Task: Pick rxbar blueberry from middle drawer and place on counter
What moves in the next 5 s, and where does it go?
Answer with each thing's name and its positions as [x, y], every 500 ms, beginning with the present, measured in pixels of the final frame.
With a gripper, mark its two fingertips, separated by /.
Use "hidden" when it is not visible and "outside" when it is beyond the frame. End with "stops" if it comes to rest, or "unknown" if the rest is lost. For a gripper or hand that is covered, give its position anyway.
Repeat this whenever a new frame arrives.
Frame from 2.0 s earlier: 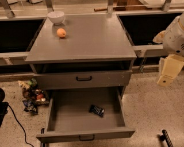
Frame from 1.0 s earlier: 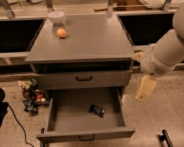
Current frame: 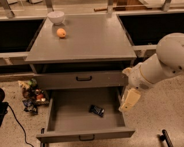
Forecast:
robot gripper: [123, 72]/[121, 110] [120, 78]/[118, 114] [116, 86]/[115, 120] [114, 91]/[112, 123] [112, 93]/[110, 122] [111, 94]/[108, 122] [110, 96]/[105, 123] [107, 95]/[101, 121] [104, 95]/[97, 119] [104, 97]/[97, 120] [103, 99]/[95, 121]

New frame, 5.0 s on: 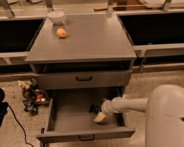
dark blue rxbar: [97, 111] [97, 111] [96, 112] [97, 110] [99, 109] [99, 107] [99, 107] [98, 103] [96, 97] [95, 94] [95, 95]
robot gripper: [103, 99]/[95, 121] [100, 103]/[95, 119] [97, 107]/[95, 116] [99, 106]/[96, 115] [99, 105]/[97, 113] [99, 103]/[98, 112] [99, 103]/[98, 111] [99, 99]/[98, 108] [96, 92]/[97, 103] [94, 89]/[96, 100] [94, 90]/[95, 100]

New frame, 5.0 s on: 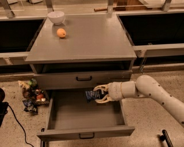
dark blue rxbar: [95, 95] [93, 84] [95, 68] [99, 53] [97, 50] [94, 39] [92, 31] [94, 31] [95, 31] [95, 33] [95, 38]
robot gripper: [94, 90]/[95, 100] [92, 79]/[95, 90] [93, 62]/[98, 74] [97, 46]/[102, 59] [96, 43]/[101, 56] [93, 33]/[98, 46] [92, 25]/[95, 38] [94, 25]/[96, 37] [95, 25]/[96, 36] [96, 25]/[96, 37] [97, 24]/[96, 38]

